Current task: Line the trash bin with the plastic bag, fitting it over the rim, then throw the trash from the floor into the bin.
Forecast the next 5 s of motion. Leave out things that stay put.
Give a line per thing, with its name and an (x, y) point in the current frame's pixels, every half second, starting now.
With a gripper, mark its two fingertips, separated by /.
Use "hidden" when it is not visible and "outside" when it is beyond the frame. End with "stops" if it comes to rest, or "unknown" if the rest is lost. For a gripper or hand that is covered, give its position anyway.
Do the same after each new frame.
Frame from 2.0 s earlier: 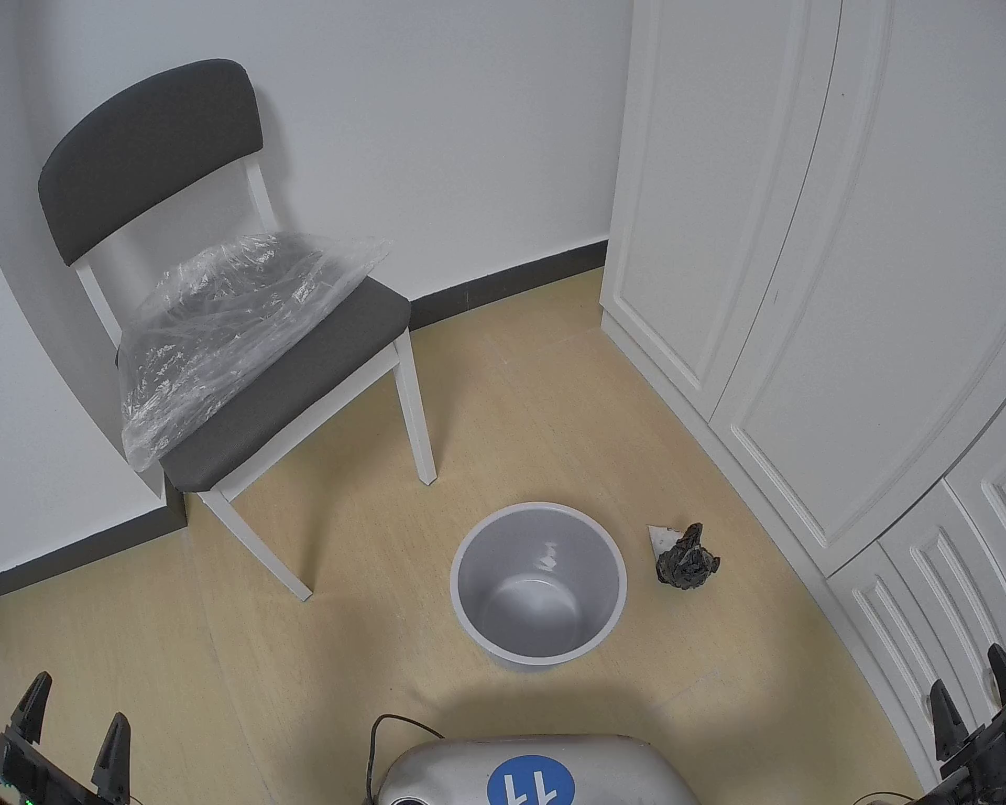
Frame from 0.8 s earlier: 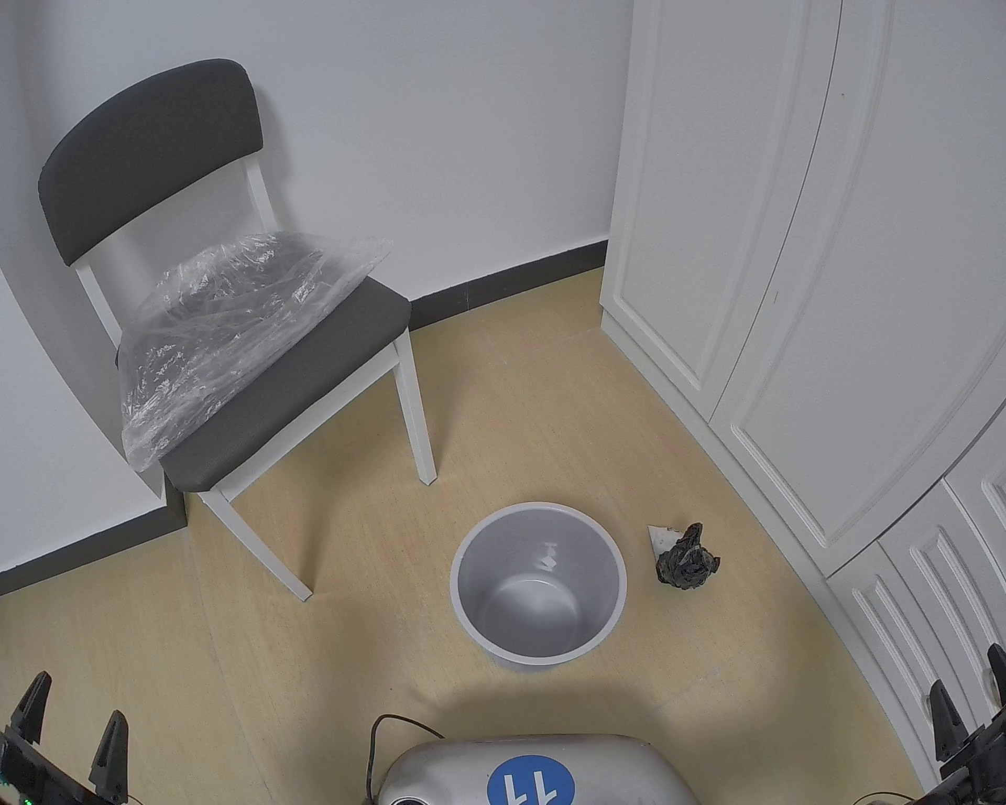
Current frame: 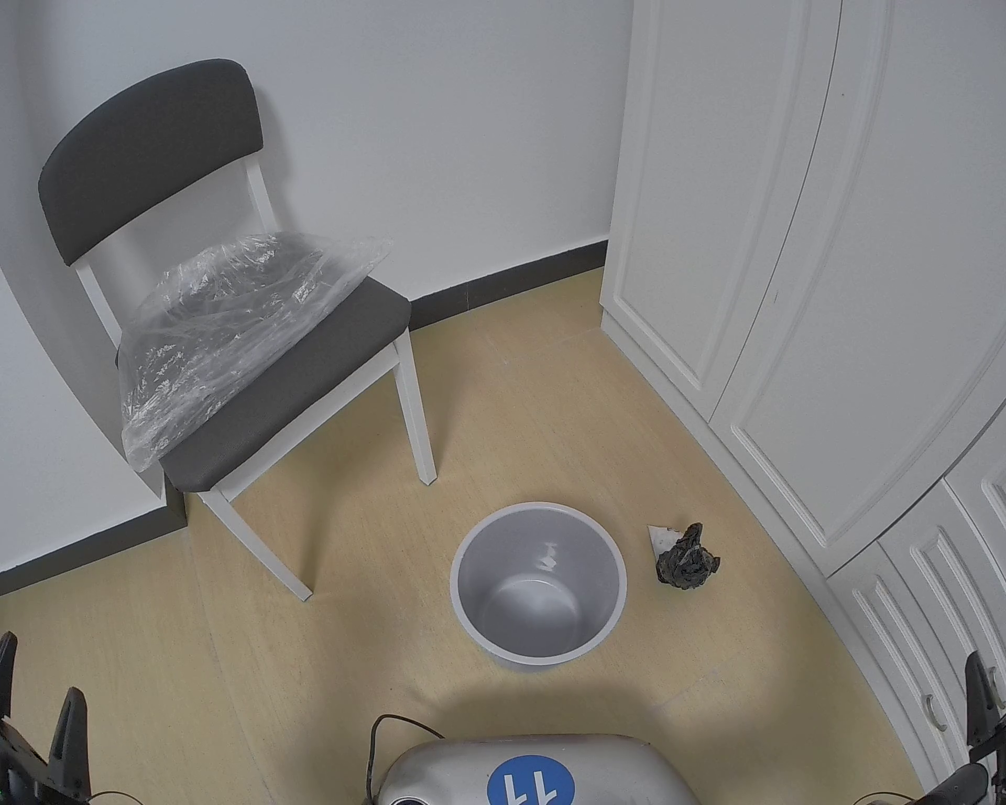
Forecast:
clear plastic bag: (239, 332) (239, 332) (239, 332) (239, 332) (239, 332) (239, 332) (243, 325) (248, 321) (255, 321) (261, 321) (283, 340)
robot's left gripper: (13, 636)/(75, 687) outside/(56, 638) (23, 442)/(100, 468) (61, 447)/(134, 481) (77, 433)/(143, 462) (87, 411)/(149, 437) (105, 377)/(168, 400) (116, 383)/(180, 407) (149, 398)/(162, 403) (178, 387)/(182, 388) (231, 369)/(236, 369)
robot's right gripper: (973, 655)/outside outside (1001, 303)/outside (935, 304)/(983, 339) (934, 297)/(983, 334) (942, 293)/(990, 331) (948, 288)/(996, 327) (949, 287)/(997, 327) (947, 291)/(995, 330) (913, 327)/(965, 357) (830, 365)/(890, 382)

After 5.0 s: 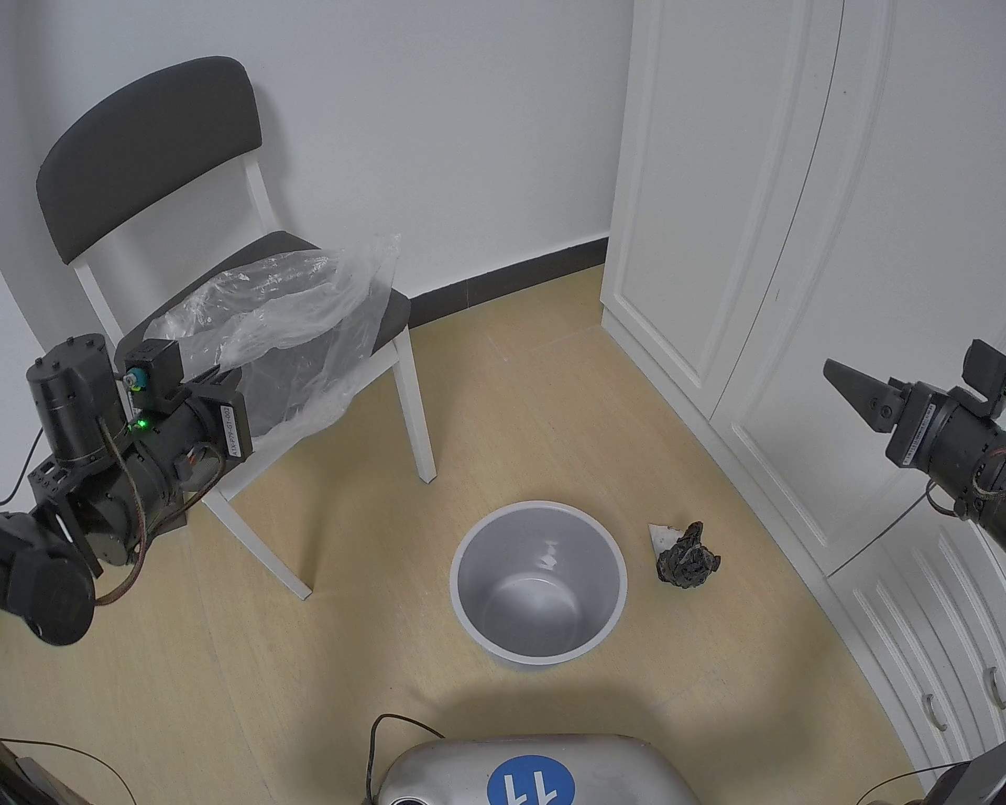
clear plastic bag: (283, 340) (294, 355) (303, 360) (316, 366) (374, 404) (444, 455) (447, 479) (441, 466) (437, 445) (419, 456) (401, 466)
robot's left gripper: (231, 369)/(236, 369) (238, 378)/(243, 378) (257, 374)/(262, 374) (277, 367)/(283, 367) (319, 332)/(326, 332) (314, 289)/(321, 288) (304, 268)/(310, 266) (287, 254)/(293, 252) (284, 252)/(290, 250) (285, 250)/(290, 247) (290, 247)/(295, 244)
robot's right gripper: (830, 365)/(890, 382) (835, 393)/(905, 392) (865, 424)/(933, 419) (857, 465)/(926, 444) (753, 464)/(822, 460) (711, 518)/(781, 506) (700, 535)/(770, 523) (688, 558)/(757, 547) (685, 531)/(752, 528) (660, 519)/(724, 521) (627, 565)/(694, 558)

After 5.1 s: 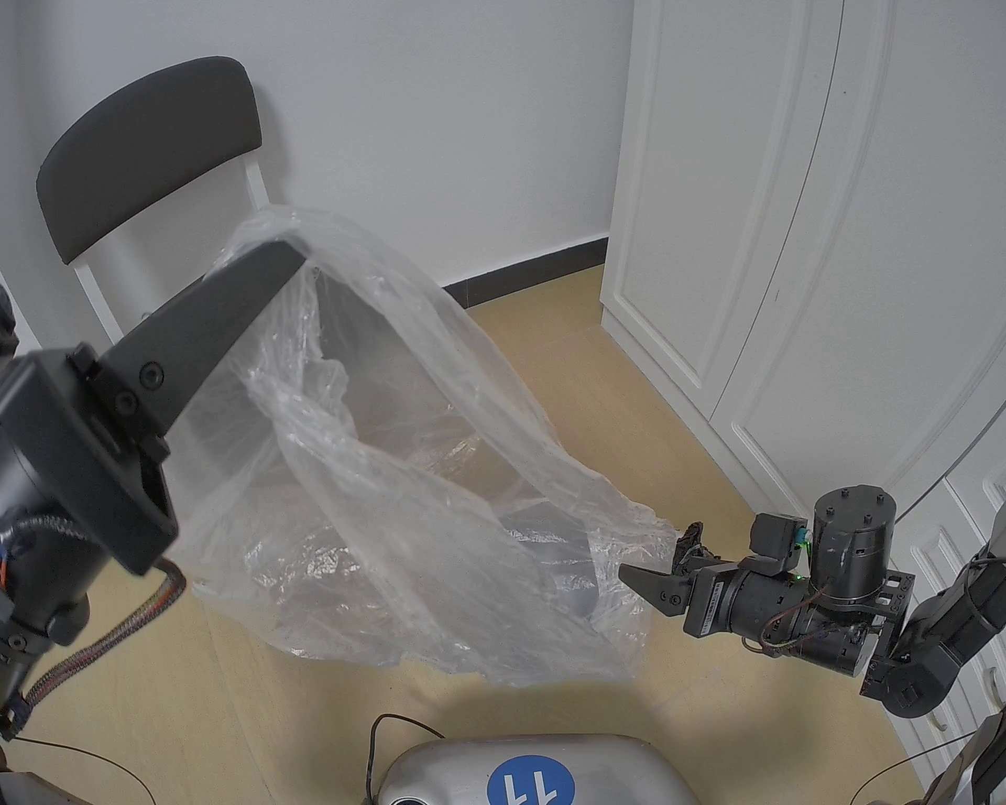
clear plastic bag: (398, 469) (411, 470) (432, 473) (493, 508) (560, 555) (569, 558) (576, 565) (574, 583) (588, 581) (606, 601) (620, 620)
robot's left gripper: (291, 246)/(296, 243) (296, 248)/(302, 245) (306, 260)/(311, 258) (340, 329)/(346, 329) (339, 482)/(345, 485) (288, 494)/(293, 497) (271, 500)/(276, 503) (258, 495)/(263, 498) (294, 511)/(299, 514) (372, 560)/(378, 564) (490, 562)/(497, 566)
robot's right gripper: (624, 570)/(692, 562) (621, 580)/(689, 570) (659, 572)/(663, 571) (697, 553)/(700, 552) (808, 533)/(811, 532) (869, 516)/(872, 514) (878, 522)/(882, 520) (888, 533)/(892, 530) (886, 531)/(890, 528) (862, 541)/(865, 538) (797, 562)/(801, 559)

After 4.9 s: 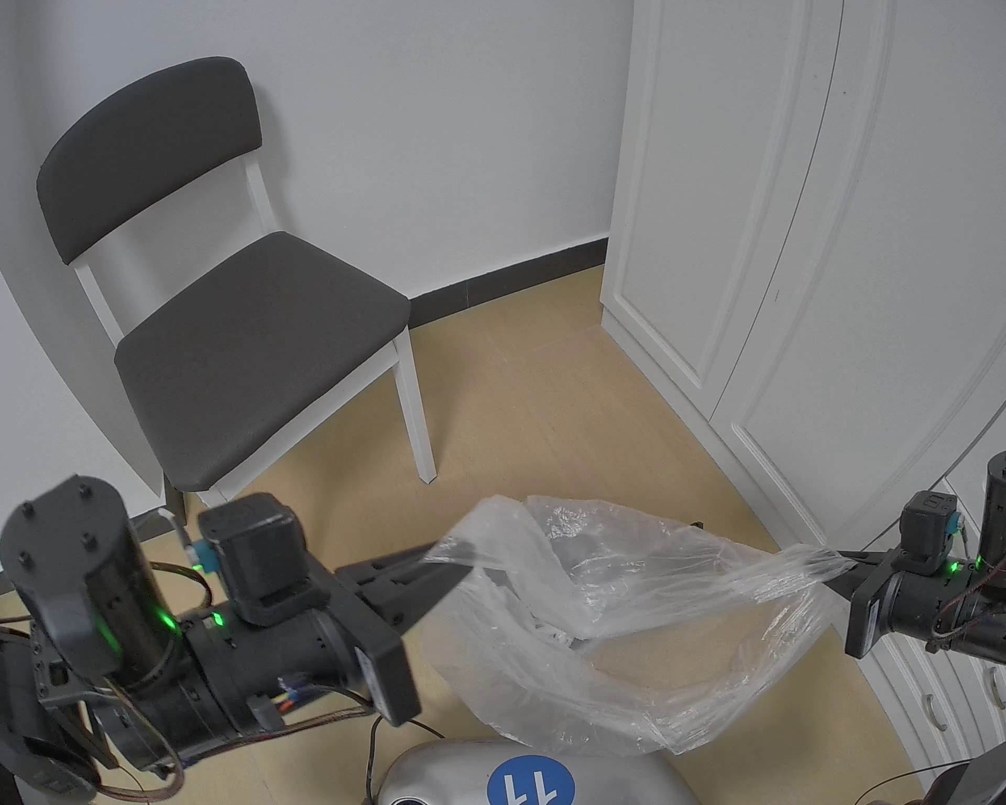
clear plastic bag: (621, 621) (615, 616) (575, 564) (558, 588) (555, 581) (559, 580) (570, 582) (579, 587) (587, 592) stops
robot's left gripper: (462, 548)/(468, 552) (534, 529)/(540, 531) (548, 488)/(553, 489) (533, 510)/(538, 510) (502, 490)/(506, 490) (520, 473)/(524, 473) (509, 503)/(514, 503) (521, 519)/(525, 520) (536, 534)/(540, 534) (532, 537)/(536, 537) (488, 565)/(492, 566)
robot's right gripper: (812, 561)/(815, 558) (715, 519)/(719, 517) (634, 499)/(637, 498) (607, 553)/(611, 552) (601, 553)/(604, 554) (626, 518)/(629, 518) (652, 501)/(654, 502) (665, 513)/(668, 514) (670, 508)/(673, 509) stops

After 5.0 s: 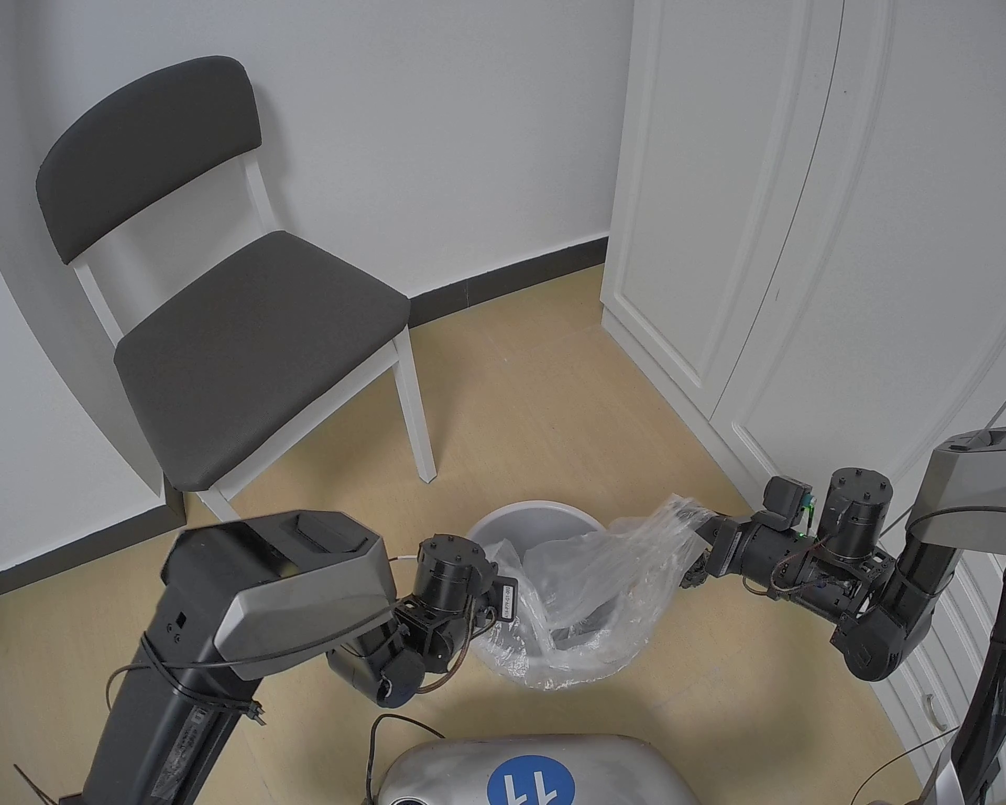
clear plastic bag: (586, 599) (582, 601) (582, 596) (596, 571) (604, 575) (597, 583) (590, 590) (588, 592) (589, 588) (581, 593) (573, 596)
robot's left gripper: (488, 565)/(492, 566) (461, 606)/(465, 608) (459, 602)/(463, 604) (495, 528)/(499, 530) (502, 549)/(505, 550) (499, 547)/(503, 549) (490, 554)/(494, 556) (494, 540)/(497, 541) (502, 529)/(506, 530) (500, 523)/(503, 524) (482, 529)/(485, 530)
robot's right gripper: (677, 509)/(679, 508) (683, 506)/(685, 506) (686, 484)/(689, 483) (695, 476)/(698, 476) (687, 491)/(689, 491) (678, 505)/(681, 505) (674, 523)/(677, 523) (676, 523)/(679, 522) (670, 519)/(673, 518) (655, 557)/(658, 556) (663, 545)/(665, 545)

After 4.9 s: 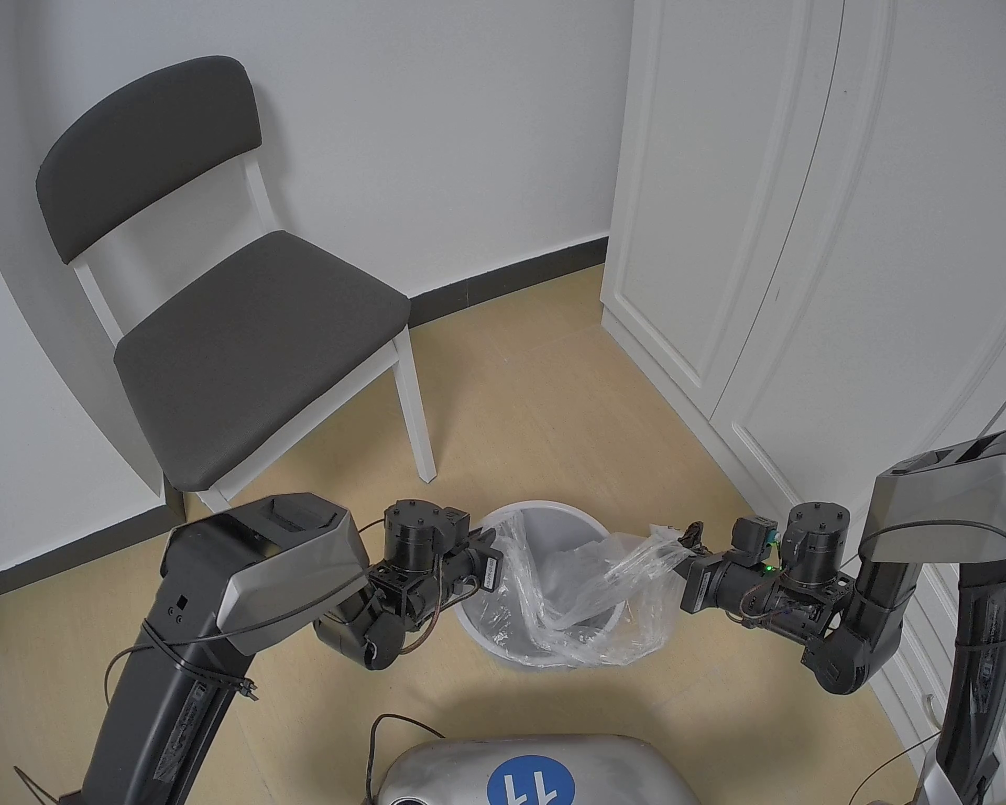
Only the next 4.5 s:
clear plastic bag: (574, 597) (571, 590) (569, 583) (567, 578) (559, 569) (551, 570) (549, 578) (550, 583) (553, 587) (555, 590)
robot's left gripper: (487, 530)/(491, 532) (448, 527)/(451, 529) (439, 541)/(443, 543) (436, 551)/(439, 552) (435, 524)/(438, 525) (434, 516)/(437, 517) (444, 532)/(447, 533) (434, 548)/(437, 550) (400, 583)/(404, 585) (381, 612)/(384, 613)
robot's right gripper: (661, 552)/(664, 551) (674, 513)/(676, 513) (681, 484)/(684, 485) (678, 484)/(681, 484) (669, 472)/(671, 474) (650, 468)/(652, 470) (641, 510)/(643, 511) (653, 520)/(656, 520) (702, 537)/(704, 536) (723, 566)/(726, 564)

